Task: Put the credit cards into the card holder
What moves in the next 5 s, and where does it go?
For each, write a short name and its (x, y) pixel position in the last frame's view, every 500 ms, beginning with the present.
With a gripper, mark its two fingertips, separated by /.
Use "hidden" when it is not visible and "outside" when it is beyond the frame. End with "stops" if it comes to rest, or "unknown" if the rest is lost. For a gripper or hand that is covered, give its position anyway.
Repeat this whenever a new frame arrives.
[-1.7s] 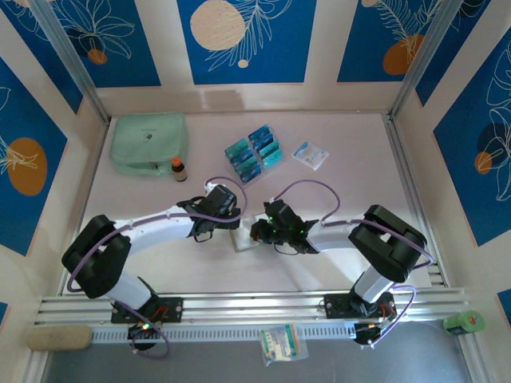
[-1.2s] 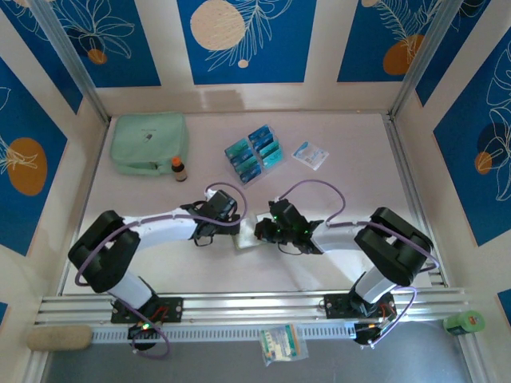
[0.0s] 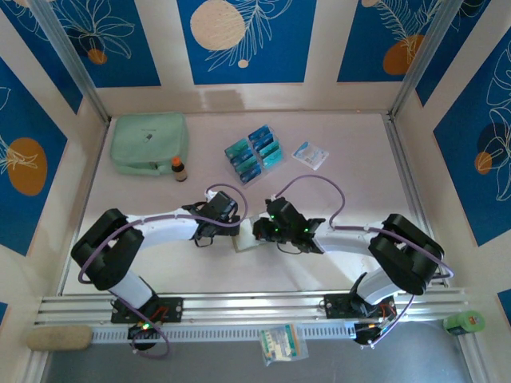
pale green card holder: (255, 231) (255, 231) (255, 231) (252, 231) (244, 234) (243, 232) (244, 232) stops
robot's left gripper: (205, 222)/(232, 224) (205, 222)/(232, 224) (205, 221)/(232, 224) (206, 218)/(233, 221) (211, 214)/(239, 212) (206, 230)/(232, 225) (203, 226)/(231, 227) (203, 221)/(230, 225) (202, 221)/(229, 223) (199, 223)/(227, 225) (196, 208)/(225, 209)
robot's right gripper: (256, 228)/(257, 228) (276, 222)/(277, 222) (268, 227)/(268, 227) (252, 232)/(253, 232) (244, 233)/(244, 233) (244, 232)/(245, 232) (263, 228)/(263, 228) (268, 234)/(268, 234) (268, 220)/(268, 220) (258, 218)/(262, 218) (245, 231)/(246, 231)

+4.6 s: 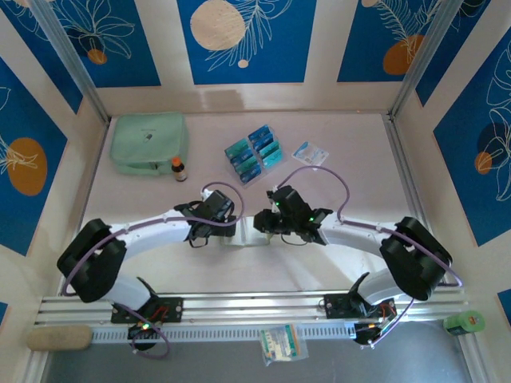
clear stand with cards: (255, 156) (255, 156) (255, 156) (255, 156) (255, 156) (255, 156) (258, 158) (268, 165) (273, 170) stops
teal credit card: (272, 159) (272, 159) (272, 159) (272, 159) (272, 159) (272, 159) (275, 160) (285, 169) (290, 175) stops
robot's left gripper: (199, 222)/(227, 224) (195, 200)/(224, 200) (203, 151)/(230, 152) (221, 127)/(243, 127) (237, 128)/(254, 126) (248, 130)/(261, 125) (258, 135)/(267, 130) (275, 142)/(283, 138) (279, 148)/(285, 143) (260, 134)/(267, 128) (247, 124)/(257, 119)
robot's right gripper: (256, 222)/(259, 222) (244, 232)/(245, 232) (243, 231)/(244, 231) (268, 210)/(270, 211) (306, 206)/(308, 208) (310, 211)/(313, 213) (312, 211)/(314, 213) (312, 213)/(314, 215) (312, 215)/(314, 216) (309, 215)/(312, 217) (294, 216)/(297, 217)

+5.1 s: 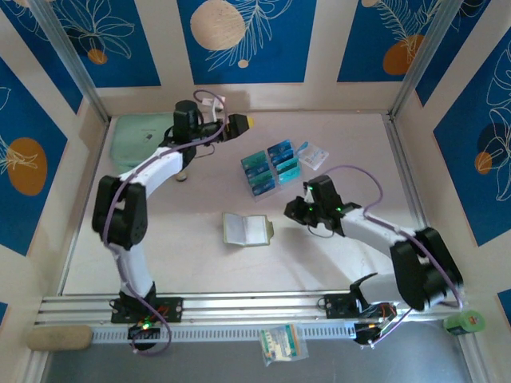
teal credit card: (289, 174) (289, 174) hidden hidden (285, 172) (285, 172) (285, 172) (287, 173) (290, 178) (290, 186) (291, 189)
robot's left gripper: (241, 128)/(252, 123) (207, 174)/(226, 165) (191, 188)/(212, 179) (191, 189)/(212, 181) (192, 192)/(214, 184) (193, 196)/(215, 187) stops
robot's right gripper: (287, 211)/(289, 213) (258, 200)/(260, 200) (251, 192)/(252, 192) (251, 176)/(254, 176) (297, 168)/(313, 174) (298, 170)/(315, 175) (299, 171)/(315, 175) (301, 172)/(317, 176) (305, 179)/(321, 183) (303, 195)/(319, 200) (297, 194)/(313, 199)

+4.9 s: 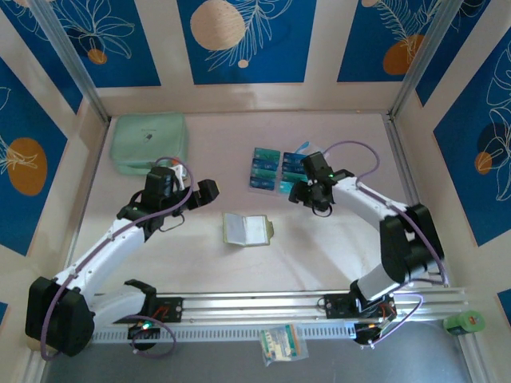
clear stand with cards: (279, 173) (279, 173) (279, 173) (279, 173) (279, 173) (278, 175) (273, 181) stops
teal credit card: (291, 189) (291, 189) (291, 189) (291, 189) (291, 189) (290, 192) (279, 199) stops
robot's left gripper: (194, 197)/(216, 189) (205, 206)/(228, 201) (203, 214)/(228, 211) (203, 211)/(229, 208) (204, 211)/(229, 208) (203, 210)/(229, 207) (202, 212)/(227, 209) (201, 213)/(226, 210) (198, 214)/(224, 212) stops
robot's right gripper: (297, 198)/(314, 203) (289, 177)/(305, 179) (329, 152)/(340, 159) (323, 145)/(323, 145) (304, 150)/(304, 151) (300, 165)/(300, 165) (297, 179)/(297, 180) (311, 168)/(312, 170) (271, 174)/(285, 173) (272, 199)/(282, 194) (274, 196)/(281, 191)

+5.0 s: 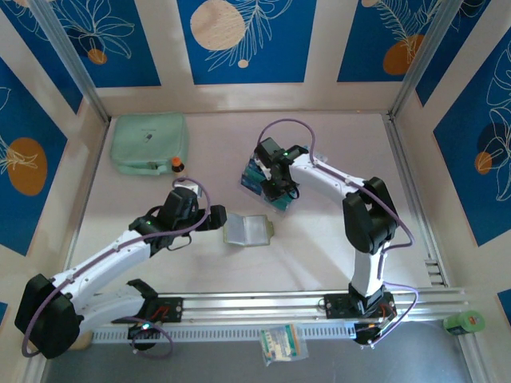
teal credit card: (277, 200) (277, 201) (276, 202) (275, 203) hidden hidden hidden (258, 222) (254, 225) stops
robot's left gripper: (196, 216)/(222, 213) (195, 217)/(221, 215) (195, 217)/(221, 215) (195, 218)/(221, 215) (195, 217)/(221, 215) (200, 211)/(227, 213) (213, 218)/(240, 225) (209, 219)/(236, 228) (201, 222)/(228, 231) (199, 225)/(226, 234) (198, 226)/(225, 235)
robot's right gripper: (274, 196)/(281, 191) (275, 197)/(281, 193) (275, 198)/(279, 195) (276, 197)/(276, 196) (274, 192)/(274, 192) (269, 179)/(269, 178) (277, 211)/(277, 211) (265, 219)/(265, 219) (259, 221)/(260, 221) (255, 222)/(255, 222) (261, 225)/(261, 225)

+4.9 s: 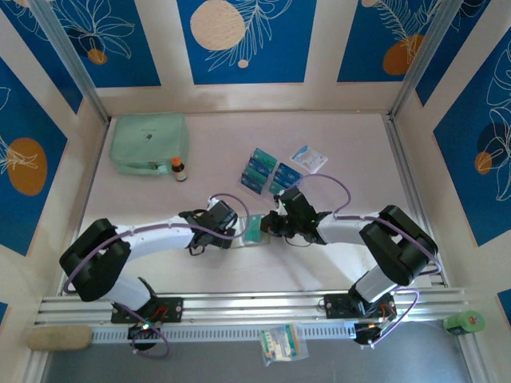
teal credit card: (254, 228) (251, 223) (248, 224) (245, 226) (244, 229) (245, 230) (243, 231) (240, 231) (237, 232) stops
robot's left gripper: (198, 226)/(225, 235) (195, 230)/(223, 236) (195, 231)/(223, 236) (195, 231)/(223, 236) (195, 231)/(222, 236) (192, 232)/(220, 237) (192, 233)/(220, 237) (192, 233)/(220, 237) (188, 228)/(216, 230) (183, 233)/(211, 233) (185, 234)/(213, 234)
robot's right gripper: (261, 226)/(262, 226) (258, 220)/(258, 220) (253, 220)/(253, 220) (251, 222)/(251, 222) (251, 225)/(251, 225) (252, 228)/(252, 228) (251, 228)/(251, 228) (246, 228)/(247, 228) (245, 225)/(250, 225) (242, 226)/(243, 226) (237, 230)/(237, 230)

